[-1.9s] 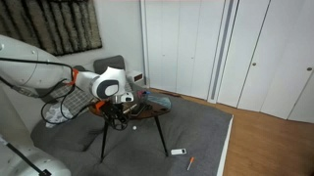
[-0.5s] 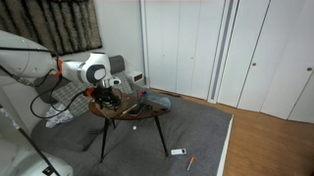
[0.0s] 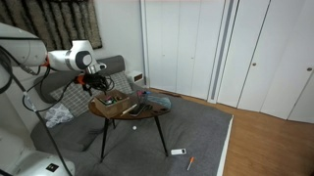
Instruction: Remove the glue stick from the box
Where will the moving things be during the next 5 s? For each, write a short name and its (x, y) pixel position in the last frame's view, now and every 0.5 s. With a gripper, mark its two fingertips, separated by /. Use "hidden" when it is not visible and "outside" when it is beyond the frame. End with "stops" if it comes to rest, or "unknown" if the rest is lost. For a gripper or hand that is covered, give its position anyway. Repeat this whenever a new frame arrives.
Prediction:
clear glue stick with white cap: (110, 102) (110, 102) (110, 102) (110, 102) (110, 102) (110, 102) (110, 102) (110, 102) (111, 99) (111, 96) (111, 92)
gripper: (106, 94)/(93, 96) (106, 94)/(93, 95) (106, 93)/(93, 95) (107, 88)/(95, 91) (111, 91)/(100, 94) (114, 94)/(103, 97) (113, 98)/(103, 100) (112, 102)/(105, 104) (112, 102)/(107, 103) (112, 99)/(109, 100) (112, 88)/(109, 90)

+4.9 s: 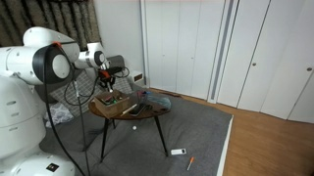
clear glue stick with white cap: (111, 93) (106, 88) (104, 85) (103, 83) (101, 82) (104, 81) (107, 83) (107, 86) (107, 89) (107, 90) (107, 92)
gripper: (112, 90)/(109, 91) (107, 81)/(105, 82) (104, 80)/(102, 81) (104, 79)/(102, 80) (101, 76)/(100, 78) (103, 76)/(103, 77) (106, 77)/(106, 78) (107, 81)/(107, 82) (106, 85)/(106, 86) (107, 86)/(106, 86) (108, 90)/(107, 91)

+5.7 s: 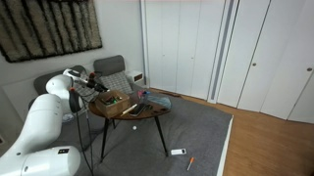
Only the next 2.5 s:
gripper: (108, 89)/(107, 92) (107, 86)/(106, 90) (105, 80)/(104, 84) (99, 72)/(97, 76) (97, 66)/(93, 72) (99, 65)/(92, 71)

